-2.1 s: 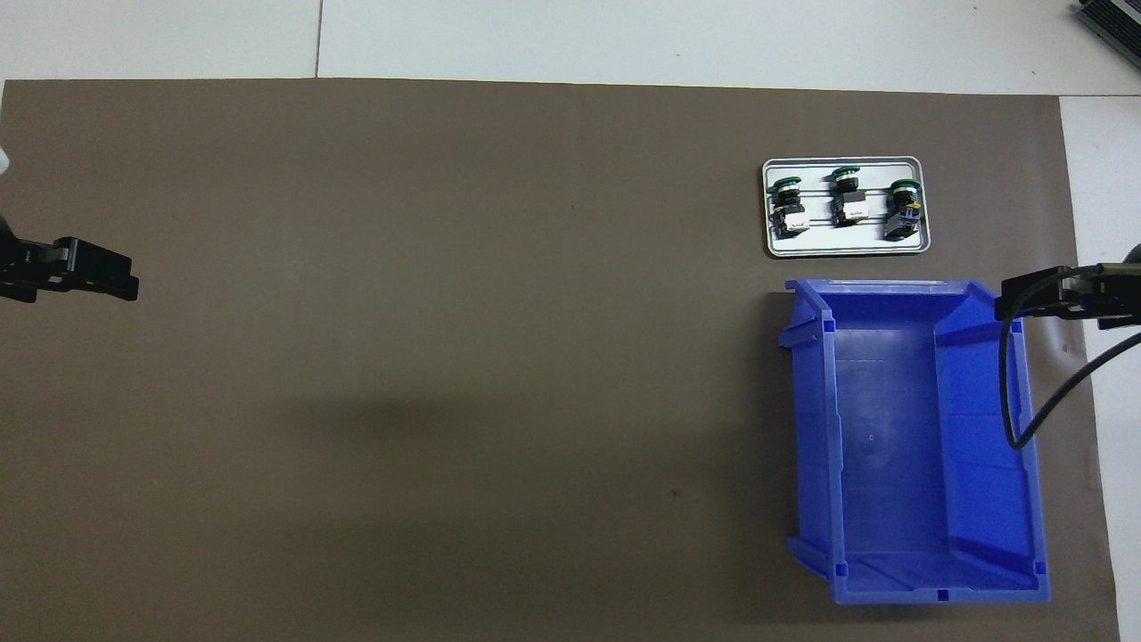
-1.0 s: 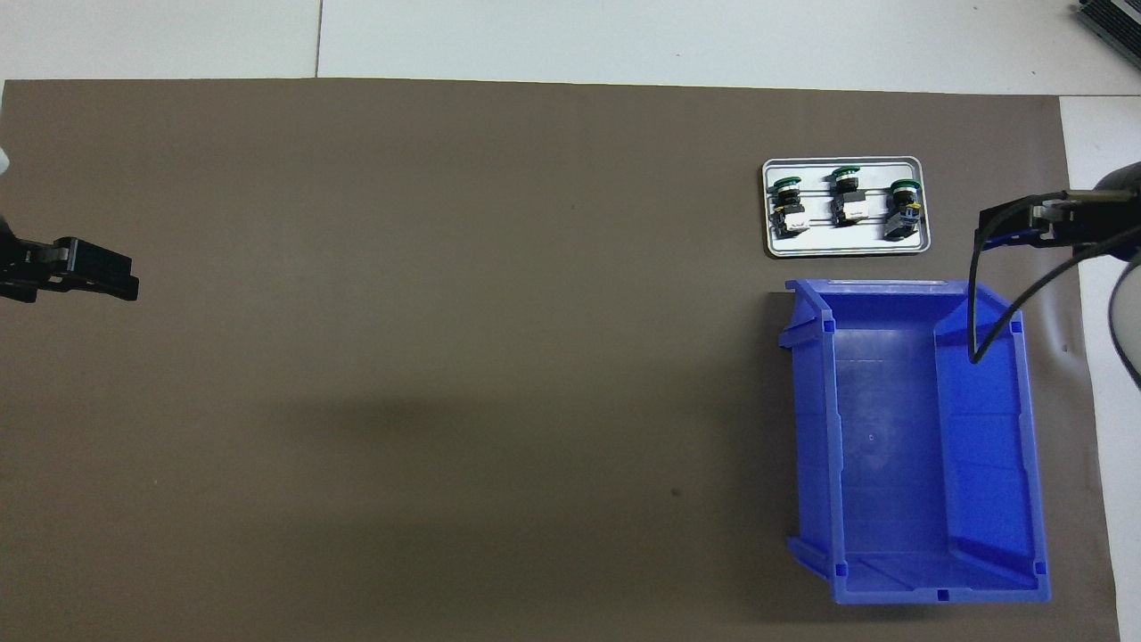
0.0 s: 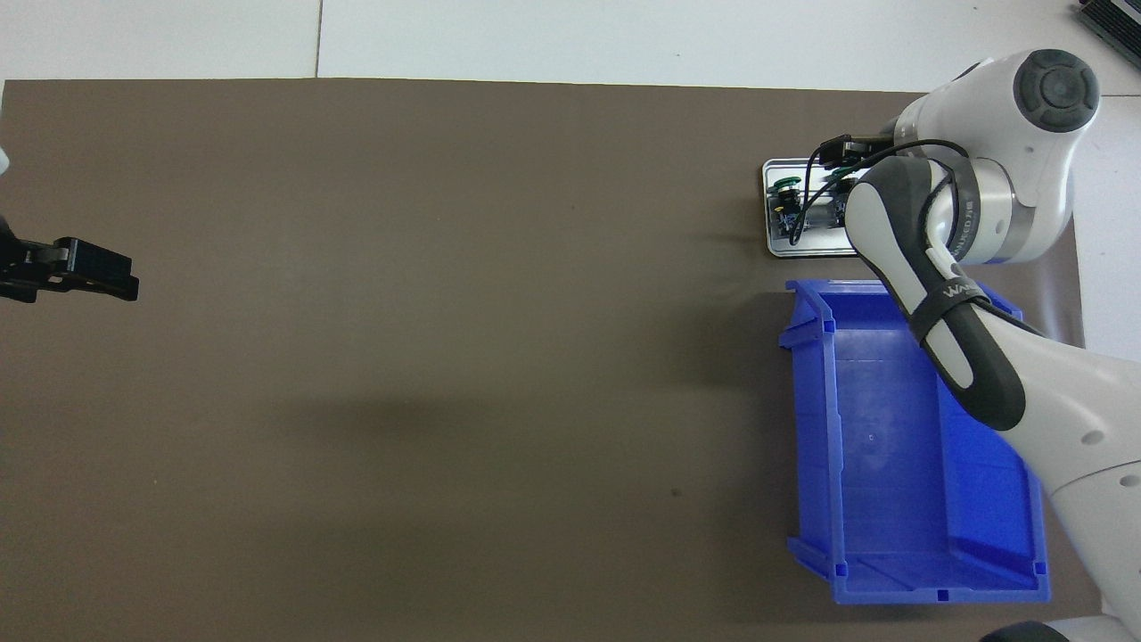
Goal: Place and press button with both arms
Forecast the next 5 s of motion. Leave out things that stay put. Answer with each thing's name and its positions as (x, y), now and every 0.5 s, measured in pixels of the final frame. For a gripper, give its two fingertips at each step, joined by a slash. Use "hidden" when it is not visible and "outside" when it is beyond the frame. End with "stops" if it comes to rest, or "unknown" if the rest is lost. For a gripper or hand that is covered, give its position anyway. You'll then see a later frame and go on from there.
green push button: (847, 194) (847, 194) (847, 194) hidden hidden hidden hidden (538, 317) (536, 326) (534, 334) (533, 339)
robot's left gripper: (125, 288)/(28, 290) (125, 288)/(28, 290) (125, 288)/(28, 290) (125, 288)/(28, 290) (125, 288)/(28, 290) (125, 288)/(28, 290) (134, 288)/(38, 289) (180, 291)/(85, 285) (216, 294)/(122, 283) (277, 267)/(186, 247) (401, 281)/(333, 232)
robot's right gripper: (892, 166)/(829, 163) (875, 195)/(816, 192) (858, 198)/(831, 197) (874, 173)/(847, 167) (826, 187)/(808, 161) (636, 258)/(630, 227) (555, 318)/(553, 289) (532, 342)/(531, 315) (534, 354)/(531, 314) (603, 288)/(594, 216) (756, 244)/(717, 178)

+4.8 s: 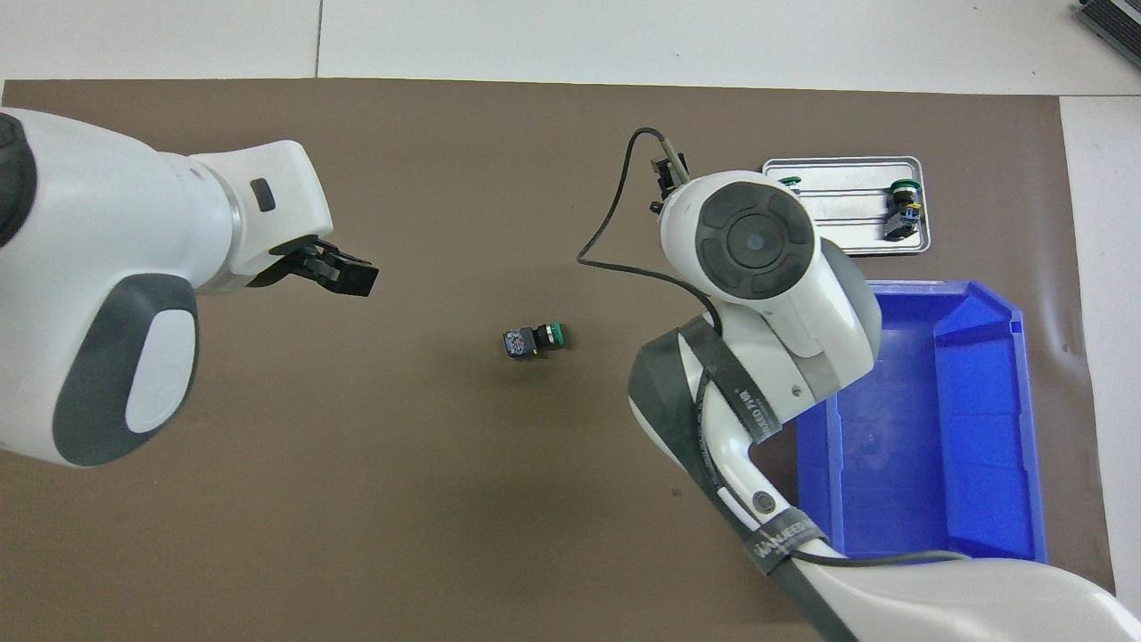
robot's left gripper: (356, 266)/(277, 230) (447, 294)/(398, 233) (503, 335)/(476, 275) (550, 352)/(529, 298) (565, 349)/(541, 297) (572, 363)/(549, 314) (571, 366)/(547, 318) (572, 366)/(550, 322) (570, 363)/(551, 325) (567, 355)/(555, 331) (562, 334)/(550, 310)
robot's right gripper: (691, 258)/(666, 188) (877, 248)/(815, 197) (1037, 259)/(955, 231) (1137, 286)/(1039, 260) (1120, 308)/(1018, 291) (1095, 316)/(994, 302) (1106, 317)/(1005, 310) stops

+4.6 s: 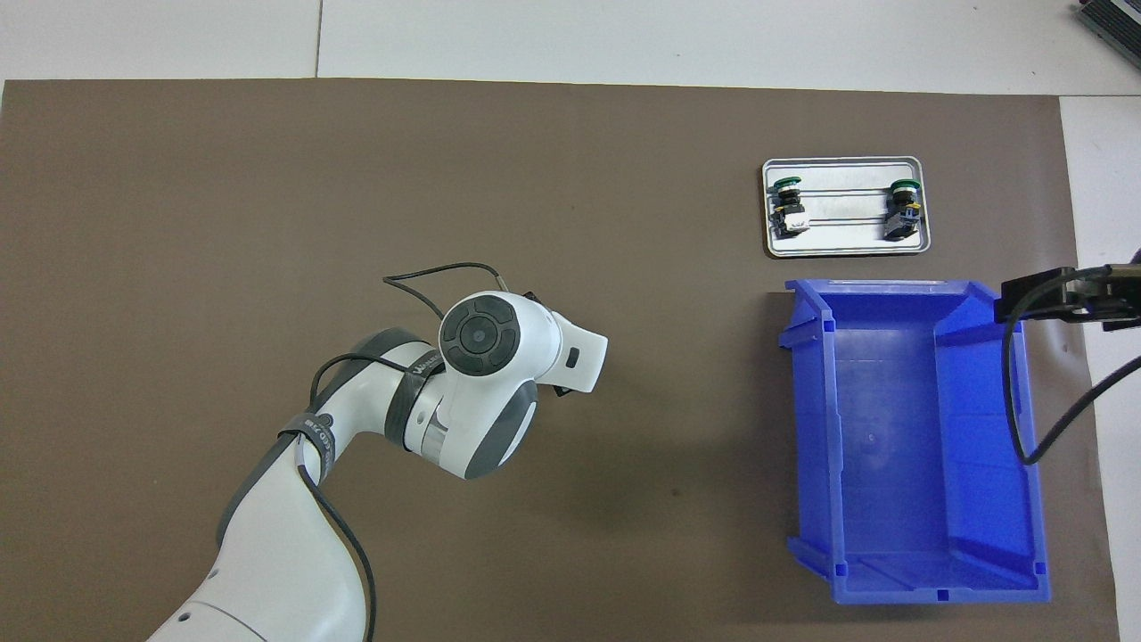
green push button: hidden hidden hidden (472, 275) (407, 299) (341, 322) (346, 330) (397, 328) (446, 327) (472, 335) (495, 342)
robot's left gripper: (566, 354)/(555, 331) (560, 328)/(547, 305) (536, 286)/(520, 265) (487, 281)/(474, 259) (401, 302)/(392, 279) (334, 331)/(328, 307) (351, 337)/(345, 313) (442, 324)/(434, 297) (458, 332)/(450, 305) (486, 337)/(476, 310) (511, 347)/(501, 322)

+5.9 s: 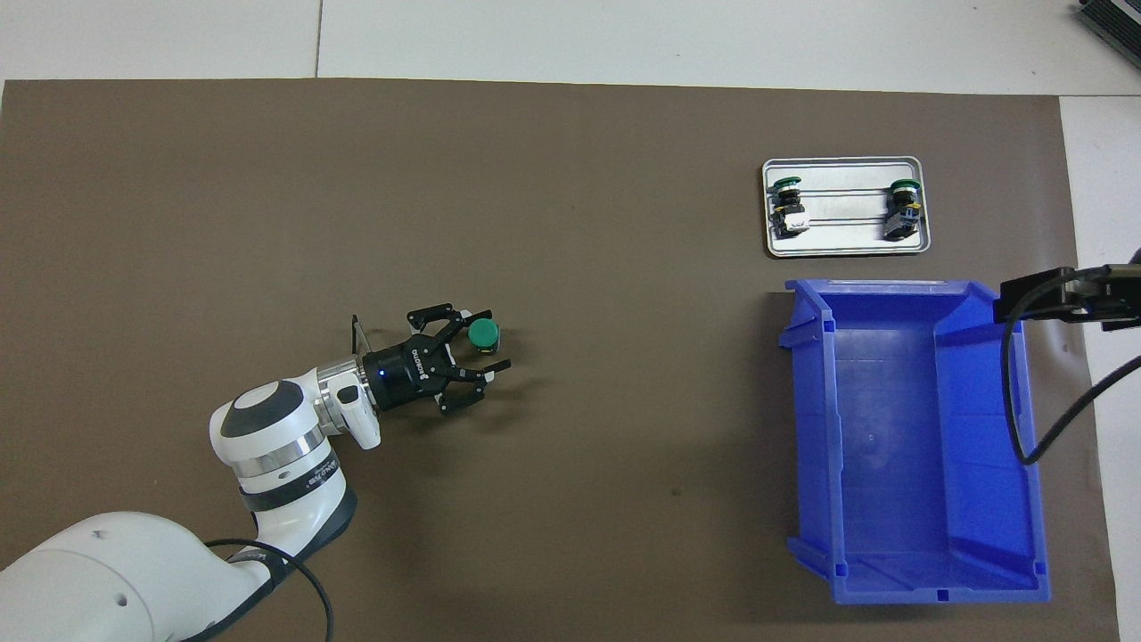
robot's left gripper: (507, 356)/(489, 312) (495, 353)/(470, 296) (485, 321)/(457, 265) (487, 286)/(456, 233) (458, 294)/(414, 253) (414, 315)/(351, 285) (359, 321)/(283, 297) (425, 330)/(377, 323) (455, 317)/(454, 317) (471, 314)/(470, 314) (487, 331)/(487, 331)

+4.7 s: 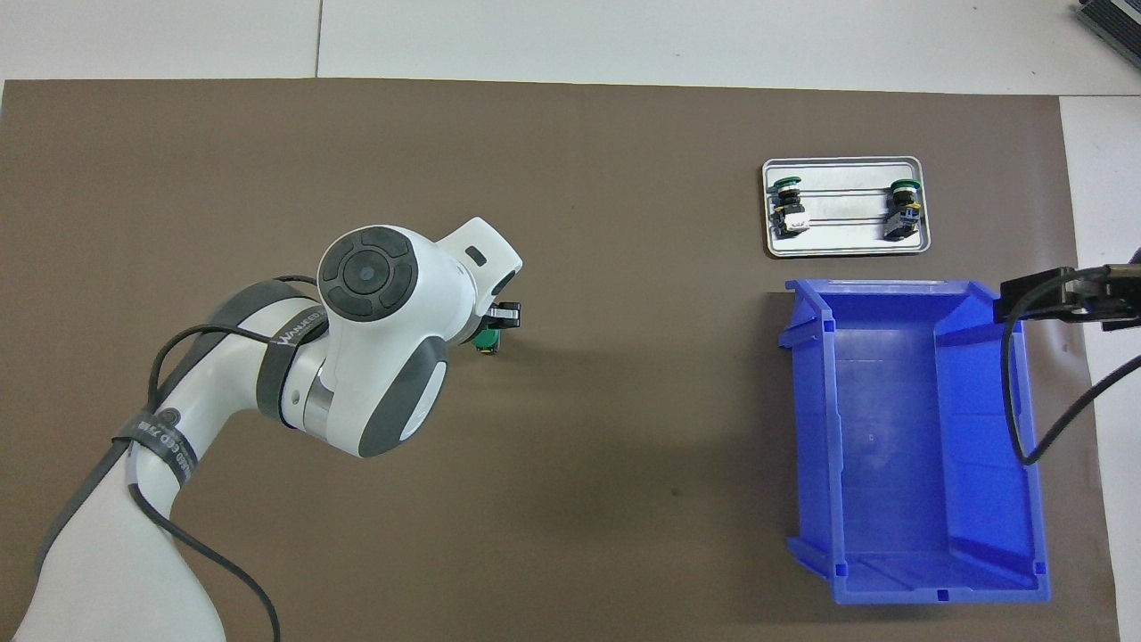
robot's left gripper: (482, 318)/(481, 318) (487, 331)/(486, 331) (488, 329)/(488, 329) (458, 310)/(457, 310) (313, 276)/(298, 276) (188, 310)/(148, 311) (184, 326)/(115, 323) (179, 310)/(84, 306) (152, 311)/(56, 311) (145, 310)/(49, 310) (156, 312)/(60, 308)
robot's right gripper: (1105, 318)/(1003, 311) (1105, 318)/(1003, 311) (1105, 318)/(1003, 311) (1105, 318)/(1003, 311) (1105, 319)/(1003, 313) (966, 297)/(869, 293) (668, 305)/(587, 294) (529, 338)/(461, 324) (516, 338)/(452, 326) (520, 342)/(461, 334) (501, 335)/(477, 334)

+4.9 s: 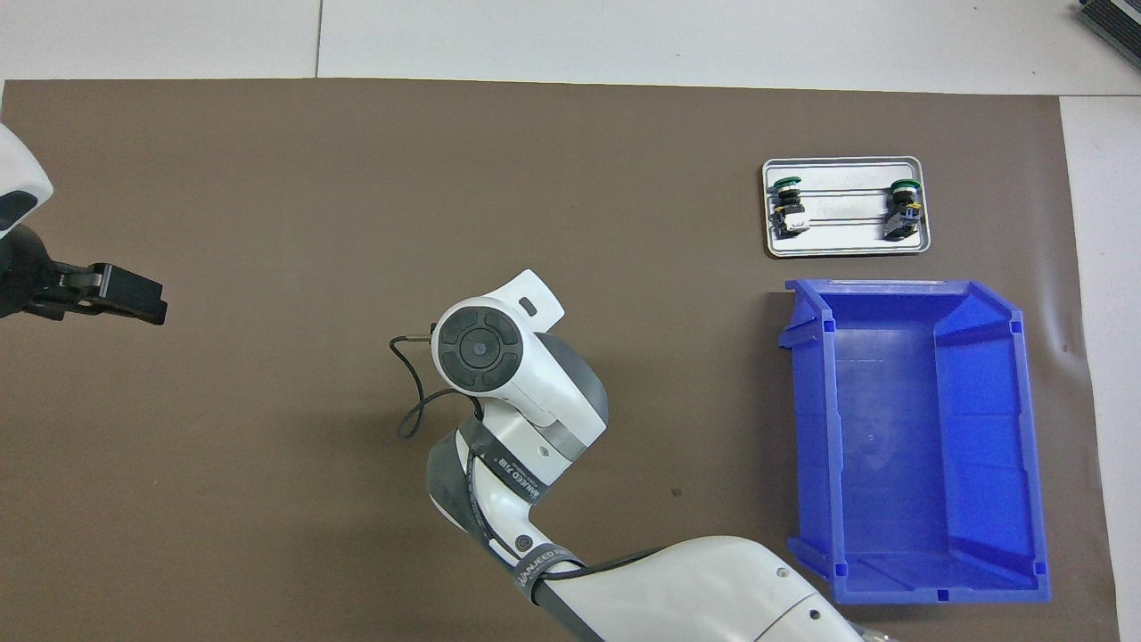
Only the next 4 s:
green push button: hidden hidden hidden (919, 281) (910, 337) (888, 358) stops
robot's right gripper: (501, 338)/(477, 336) (546, 290)/(521, 288) (775, 236)/(745, 237) (924, 288)/(896, 291) (909, 343)/(886, 346) (891, 361)/(868, 363) (924, 333)/(862, 337) (1008, 290)/(931, 285) outside/(1045, 279)

